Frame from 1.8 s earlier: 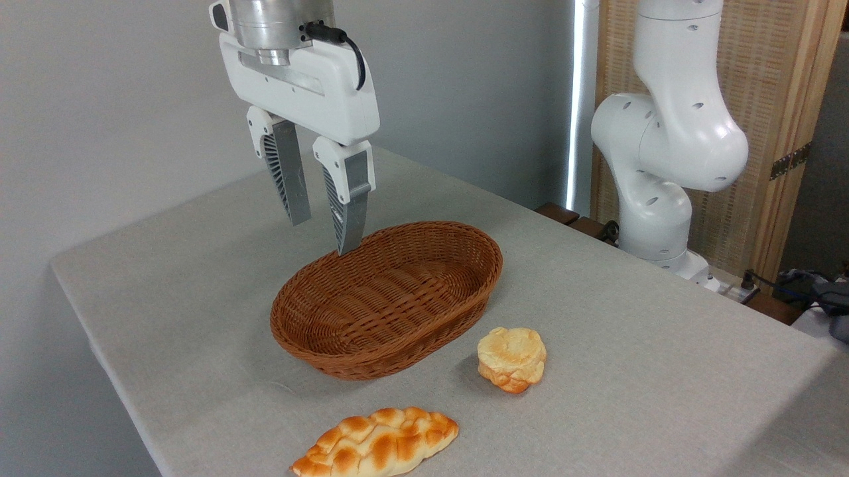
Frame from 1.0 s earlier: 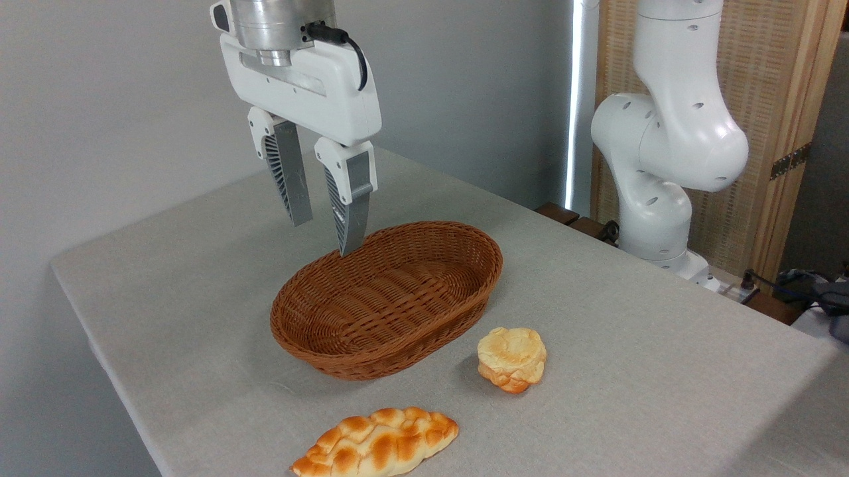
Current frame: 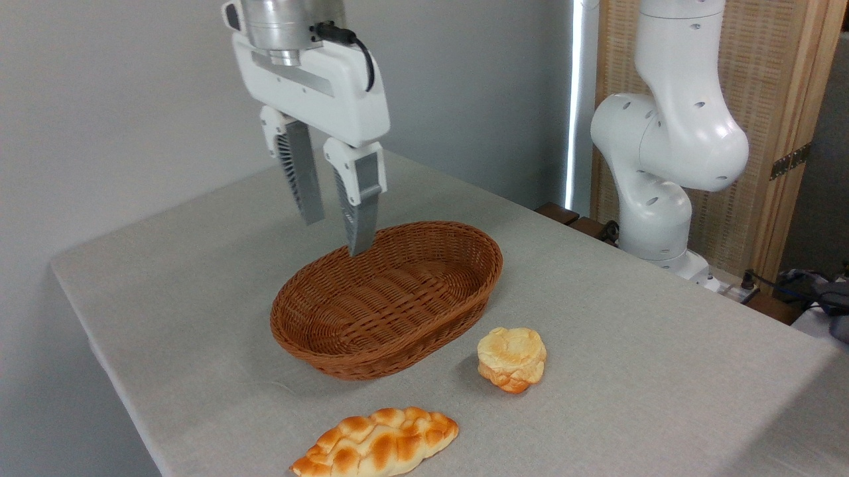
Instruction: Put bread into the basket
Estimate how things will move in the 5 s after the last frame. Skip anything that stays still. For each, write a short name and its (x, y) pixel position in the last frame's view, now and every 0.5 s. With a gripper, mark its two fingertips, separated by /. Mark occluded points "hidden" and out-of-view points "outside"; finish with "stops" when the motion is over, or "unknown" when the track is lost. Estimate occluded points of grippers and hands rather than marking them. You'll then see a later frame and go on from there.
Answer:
round bread roll: (512, 359) (512, 359) (512, 359) (512, 359) (512, 360) (510, 361) (504, 362) (503, 361) (502, 360) (498, 358) (471, 338)
white gripper with gray fingers: (361, 253)/(314, 221) (431, 272)/(417, 234) (476, 316)/(488, 269) (498, 356)/(520, 304) (505, 370)/(529, 317) (504, 378)/(528, 324) (498, 387)/(521, 333) (499, 383)/(518, 337) (499, 379)/(516, 340) (497, 375)/(511, 342) (471, 355)/(480, 322)

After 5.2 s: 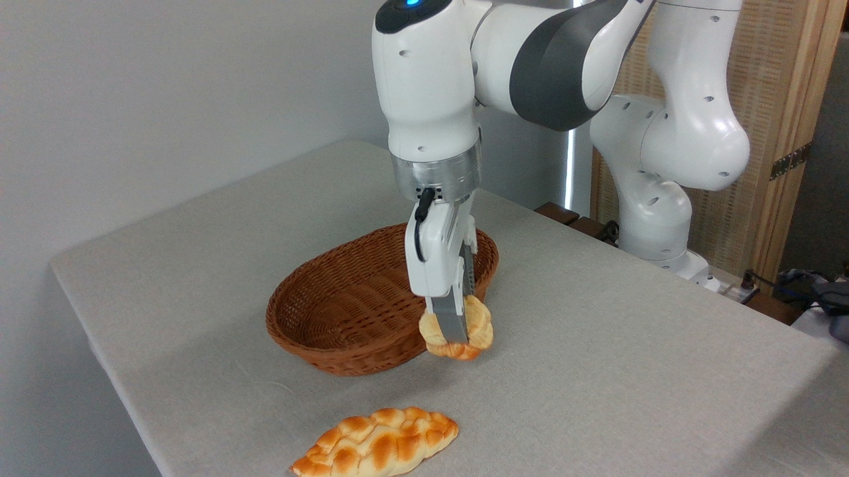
round bread roll: (456, 326) (447, 310) (418, 289) (370, 256) (333, 246) (315, 237) (312, 237) (348, 263) (398, 280) (415, 281) (415, 281)
white gripper with gray fingers: (456, 343)/(463, 310) (448, 327)/(451, 294) (425, 304)/(420, 272) (382, 272)/(364, 241) (345, 262)/(326, 229) (327, 255)/(307, 220) (326, 259)/(300, 213) (326, 261)/(298, 211) (325, 263)/(294, 207) (323, 264)/(291, 202) (354, 257)/(316, 204)

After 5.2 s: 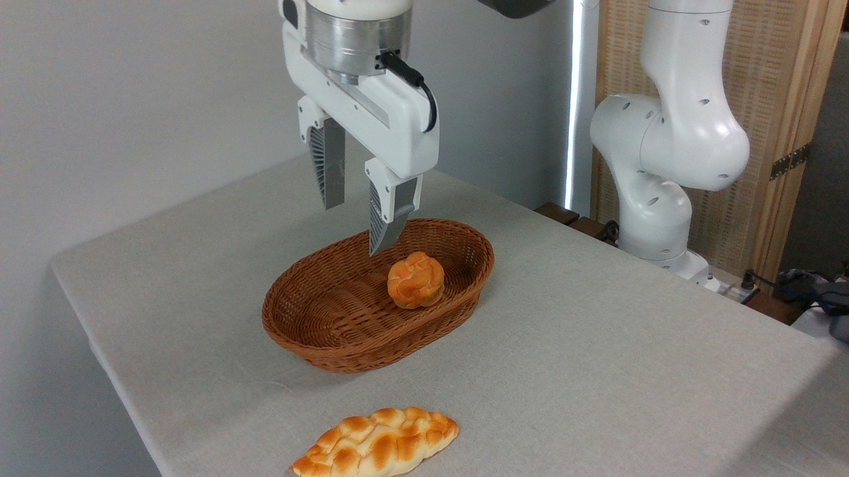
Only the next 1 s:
white gripper with gray fingers: (377, 253)/(333, 207) (362, 266)/(310, 232) (353, 266)/(301, 233)

